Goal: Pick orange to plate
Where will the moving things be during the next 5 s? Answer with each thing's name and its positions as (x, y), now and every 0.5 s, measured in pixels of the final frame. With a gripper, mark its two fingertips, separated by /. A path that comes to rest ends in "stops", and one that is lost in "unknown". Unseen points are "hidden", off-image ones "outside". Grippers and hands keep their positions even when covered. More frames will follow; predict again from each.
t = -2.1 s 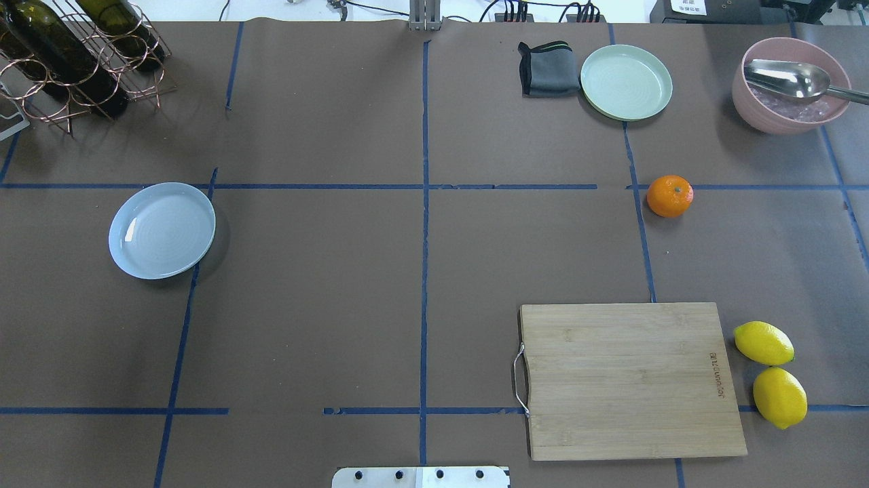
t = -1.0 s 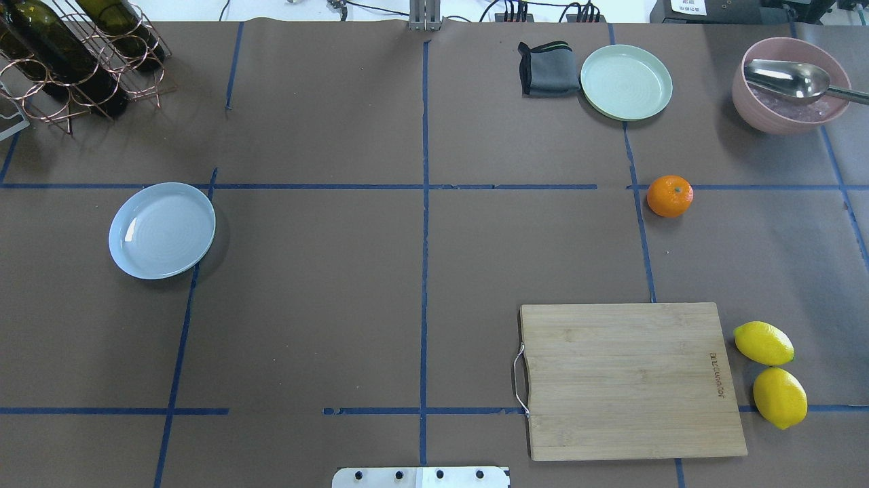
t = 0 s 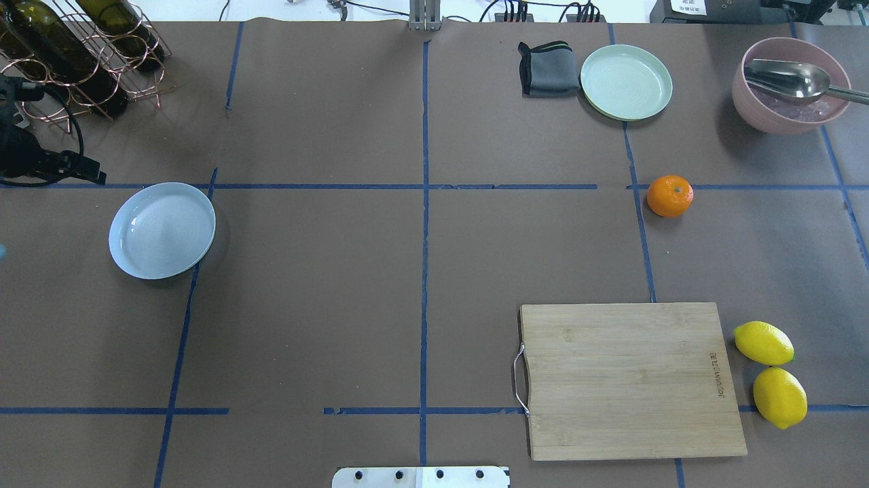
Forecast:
light blue plate: (162, 230) (162, 230) (162, 230) (163, 230) (166, 231) (167, 231) (169, 232) (176, 235) (216, 209) (281, 163) (359, 159)
robot's left gripper: (58, 176)/(103, 179) (91, 202)/(131, 205) (109, 213)/(134, 215) (119, 214)/(128, 215) (118, 215)/(128, 216) (119, 215)/(129, 216) (124, 221)/(134, 222) (131, 224)/(132, 224) (128, 202)/(129, 202) (191, 147)/(192, 147) (325, 176)/(327, 175)
robot's right gripper: outside outside outside outside outside outside outside outside (861, 95)/outside (771, 117)/(823, 125) (695, 132)/(747, 137)

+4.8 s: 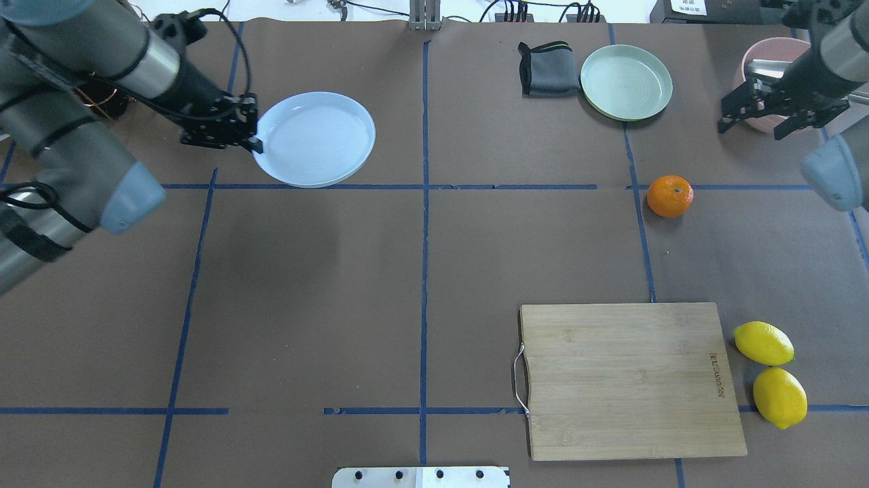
light blue plate: (314, 140) (406, 178) (427, 191) stops
orange: (669, 197) (669, 197) (669, 197) (669, 197) (669, 197) (669, 197) (670, 197) (672, 194) (647, 169) (587, 156) (473, 175)
robot's left gripper: (257, 151)/(258, 150) (367, 197)/(368, 196) (380, 207)/(382, 207) (327, 187)/(359, 176) (297, 164)/(344, 154) (294, 157)/(340, 147) (291, 155)/(337, 144) (287, 157)/(334, 146) (275, 155)/(322, 145) (190, 119)/(241, 124) (74, 59)/(125, 83)
robot's right gripper: (724, 128)/(777, 134) (687, 133)/(740, 138) (685, 133)/(738, 139) (683, 142)/(735, 148) (664, 169)/(713, 171) (649, 187)/(697, 186) (647, 197)/(695, 195) (647, 199)/(692, 196) (643, 173)/(682, 174) (565, 155)/(604, 161) (449, 173)/(488, 180)

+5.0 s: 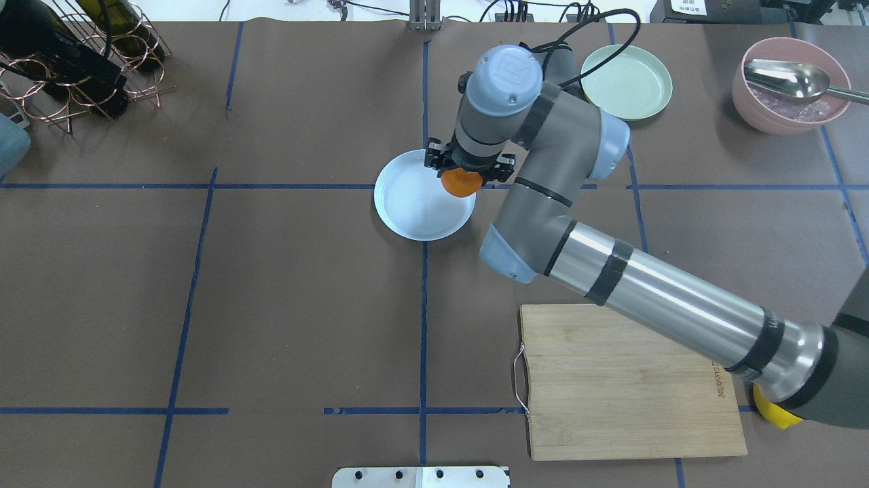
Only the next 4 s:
orange: (462, 178) (424, 182) (411, 184) stops
robot's left gripper: (67, 57)/(118, 82) (25, 53)/(77, 80) outside/(44, 110) outside outside outside outside outside outside
robot's right gripper: (441, 174)/(480, 182) (400, 182)/(440, 188) (411, 163)/(459, 170) (557, 120)/(609, 120) (764, 103)/(814, 95) outside outside outside outside

